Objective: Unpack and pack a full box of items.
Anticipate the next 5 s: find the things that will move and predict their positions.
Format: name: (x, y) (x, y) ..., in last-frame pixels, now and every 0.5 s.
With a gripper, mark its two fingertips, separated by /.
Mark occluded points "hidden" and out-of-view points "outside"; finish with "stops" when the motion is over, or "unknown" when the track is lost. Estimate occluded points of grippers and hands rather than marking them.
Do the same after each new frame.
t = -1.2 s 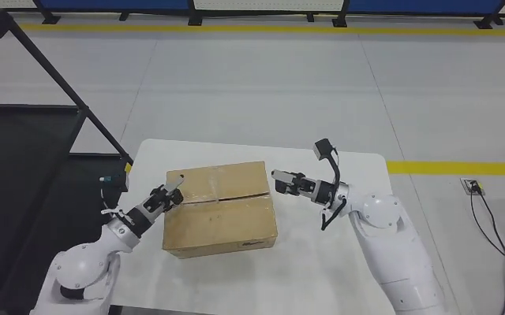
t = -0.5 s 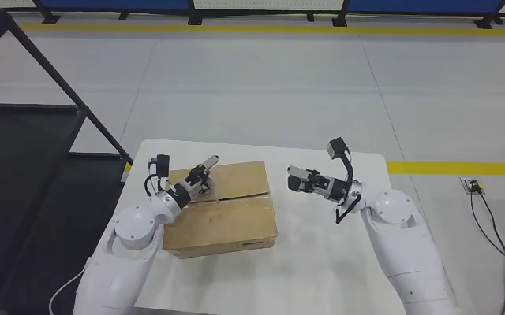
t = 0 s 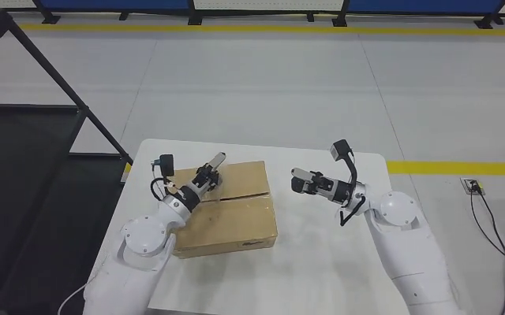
clear packing tape: (205, 195) (208, 195) (208, 195) (209, 195) (211, 196) (213, 197) (216, 199) stops
robot's left gripper: (216, 175)/(224, 153) (223, 180)/(231, 165) (191, 180)/(190, 159) (208, 182)/(218, 163) (215, 181)/(234, 166) (228, 184)/(245, 171) (231, 179)/(245, 168) (146, 182)/(129, 166) (132, 186)/(111, 171) (127, 193)/(103, 179) (127, 200)/(101, 187)
robot's right gripper: (294, 170)/(294, 180) (291, 171)/(292, 181) (291, 173)/(292, 182) (291, 169)/(292, 180) (301, 172)/(298, 183) (302, 174)/(298, 185) (304, 171)/(295, 182) (244, 167)/(252, 188) (225, 177)/(240, 197) (199, 182)/(220, 201) (169, 188)/(196, 205)

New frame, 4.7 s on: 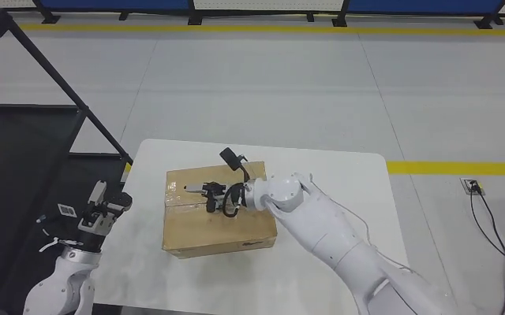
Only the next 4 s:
robot's left gripper: (126, 196)/(101, 182) (127, 202)/(100, 190) (131, 203)/(104, 190) (134, 200)/(108, 186) (140, 195)/(117, 181) (145, 192)/(124, 177) (148, 190)/(127, 175) (140, 186)/(118, 170) (135, 185)/(112, 169)
robot's right gripper: (186, 186)/(210, 204) (158, 189)/(187, 206) (145, 196)/(174, 210) (165, 185)/(191, 202) (189, 178)/(213, 195) (207, 171)/(226, 189) (241, 179)/(258, 198) (282, 169)/(288, 190) (292, 165)/(295, 187)

